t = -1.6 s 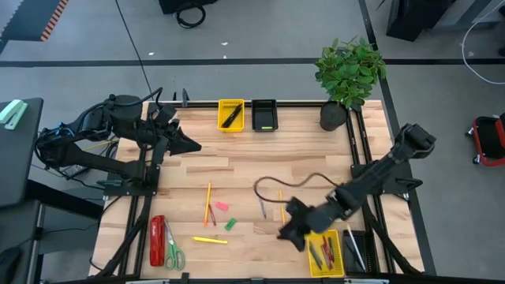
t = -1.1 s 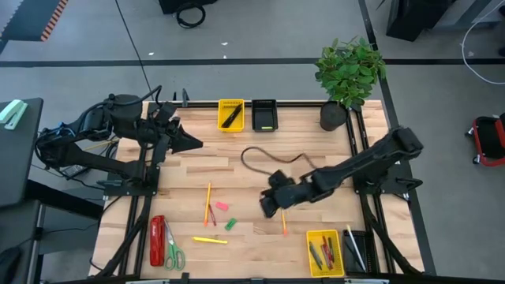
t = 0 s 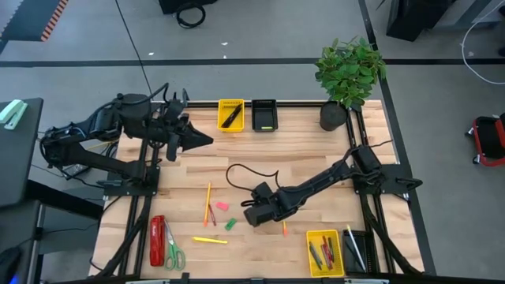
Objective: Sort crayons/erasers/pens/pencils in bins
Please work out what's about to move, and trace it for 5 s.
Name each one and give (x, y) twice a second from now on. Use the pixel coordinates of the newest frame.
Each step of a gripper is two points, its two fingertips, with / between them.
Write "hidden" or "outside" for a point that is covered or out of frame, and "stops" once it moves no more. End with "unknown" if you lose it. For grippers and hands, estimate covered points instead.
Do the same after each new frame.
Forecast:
robot's left gripper: (213, 141)/(213, 142) (213, 140)/(213, 140) (213, 138)/(213, 139) (212, 144)/(211, 146) (210, 140)/(209, 143) (203, 131)/(201, 135) (204, 128)/(200, 136) stops
robot's right gripper: (256, 206)/(262, 202) (257, 207)/(263, 204) (258, 199)/(263, 196) (259, 204)/(265, 201) (259, 206)/(264, 203) (260, 209)/(266, 206) (262, 213)/(267, 209) (262, 210)/(267, 206) (259, 209)/(264, 206) (261, 208)/(263, 207) (257, 212)/(258, 212)

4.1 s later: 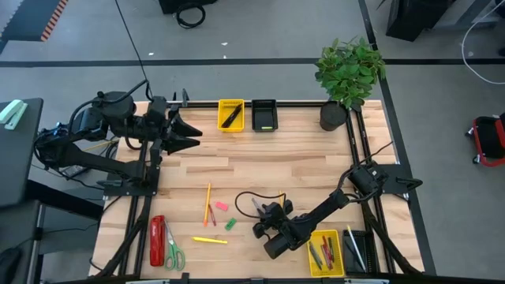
gray crayon: (258, 208) (257, 210) (263, 219) (299, 244) (321, 257) (324, 252) hidden hidden (317, 253) stops
robot's left gripper: (203, 134)/(200, 143) (203, 134)/(200, 143) (200, 131)/(197, 139) (189, 127)/(185, 135) (186, 122)/(183, 130) (188, 123)/(186, 130) (196, 127)/(195, 133) (197, 137)/(194, 142) (192, 144)/(189, 151) (191, 144)/(187, 150) (202, 140)/(199, 147)
robot's right gripper: (260, 209)/(264, 206) (261, 209)/(262, 208) (256, 211)/(256, 210) (286, 237)/(287, 236) (325, 256)/(326, 255) (326, 247)/(327, 246) (323, 253)/(326, 249) (306, 250)/(310, 246) (281, 214)/(286, 212) (271, 194)/(278, 192) (274, 190)/(281, 187)

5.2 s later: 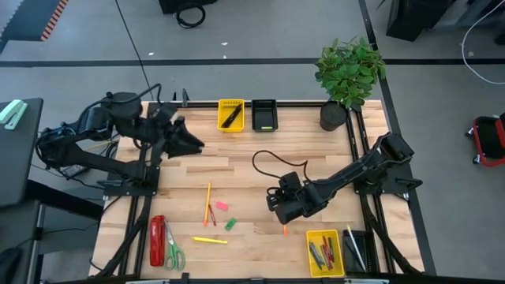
robot's left gripper: (204, 146)/(201, 152) (199, 157)/(196, 162) (203, 143)/(203, 147) (192, 153)/(195, 157) (192, 163)/(193, 169) (191, 180)/(190, 183) (193, 188)/(192, 190) (197, 205)/(195, 211) (202, 222)/(193, 232) (202, 209)/(195, 216) (204, 218)/(196, 224)
robot's right gripper: (276, 191)/(282, 188) (271, 195)/(278, 193) (253, 190)/(258, 186) (252, 191)/(258, 187) (255, 185)/(261, 181) (259, 208)/(266, 205) (263, 220)/(269, 216) (279, 251)/(282, 244) (278, 238)/(283, 232) (278, 238)/(282, 235) (275, 229)/(280, 227)

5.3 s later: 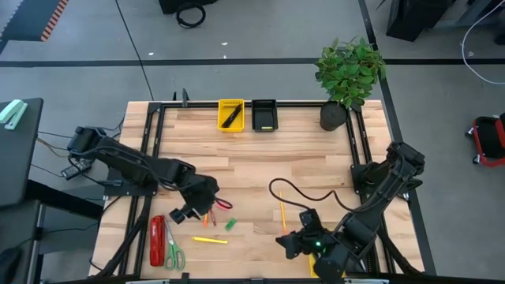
robot's left gripper: (207, 213)/(200, 220) (215, 212)/(210, 219) (214, 213)/(209, 221) (215, 212)/(211, 223) (210, 216)/(205, 225) (214, 213)/(208, 221) (216, 211)/(210, 218) (217, 210)/(211, 217) (218, 211)/(210, 217) (218, 212)/(211, 216) (216, 213)/(214, 215)
robot's right gripper: (277, 239)/(282, 238) (284, 246)/(290, 244) (281, 240)/(287, 238) (281, 240)/(287, 238) (278, 231)/(284, 229) (274, 224)/(280, 222) (275, 226)/(282, 224) (275, 222)/(281, 219) (277, 216)/(283, 213) (277, 216)/(283, 213) (279, 227)/(285, 224)

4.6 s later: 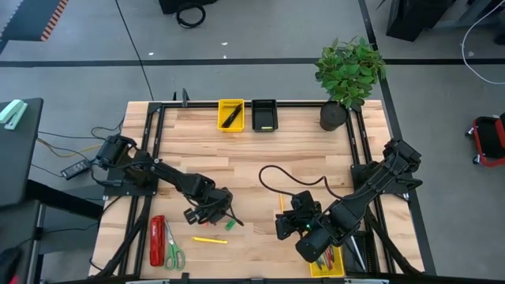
red crayon: (212, 215) (213, 215) (217, 215) hidden (253, 219) (275, 223) (284, 215) (290, 207) (292, 200) stops
robot's left gripper: (217, 212)/(211, 216) (216, 213)/(214, 215) (221, 215)/(219, 216) (231, 217)/(229, 219) (252, 219)/(251, 221) (276, 224)/(275, 226) (286, 216)/(285, 218) (291, 207)/(291, 209) (293, 203)/(292, 205) (293, 196)/(292, 198) (293, 196)/(292, 198)
robot's right gripper: (277, 216)/(283, 213) (282, 234)/(288, 230) (292, 251)/(298, 247) (307, 257)/(313, 253) (330, 248)/(334, 242) (328, 242)/(332, 234) (316, 223)/(319, 214) (309, 210)/(313, 199) (309, 193)/(314, 181) (300, 183)/(306, 173) (287, 186)/(294, 177)

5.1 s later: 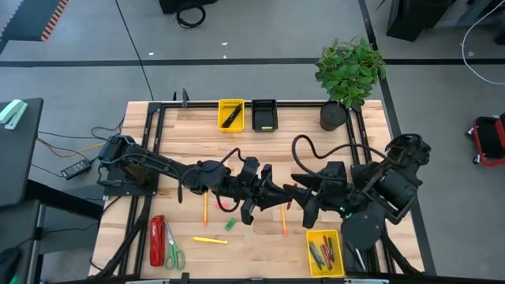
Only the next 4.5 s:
red crayon: (292, 196) (291, 197) (301, 207) hidden hidden hidden hidden hidden hidden (327, 254)
robot's left gripper: (293, 196)/(292, 198) (292, 197)/(292, 199) (290, 193)/(289, 197) (245, 190)/(245, 195) (230, 188)/(230, 191) (225, 190)/(224, 193) (227, 190)/(226, 193) (227, 190)/(226, 193) (227, 190)/(226, 193) (234, 188)/(233, 192)
robot's right gripper: (284, 186)/(292, 176) (285, 187)/(289, 181) (293, 197)/(293, 196) (314, 241)/(315, 240) (317, 249)/(318, 249) (320, 252)/(322, 251) (321, 260)/(326, 256) (319, 263)/(325, 259) (309, 262)/(315, 259) (285, 238)/(291, 234)

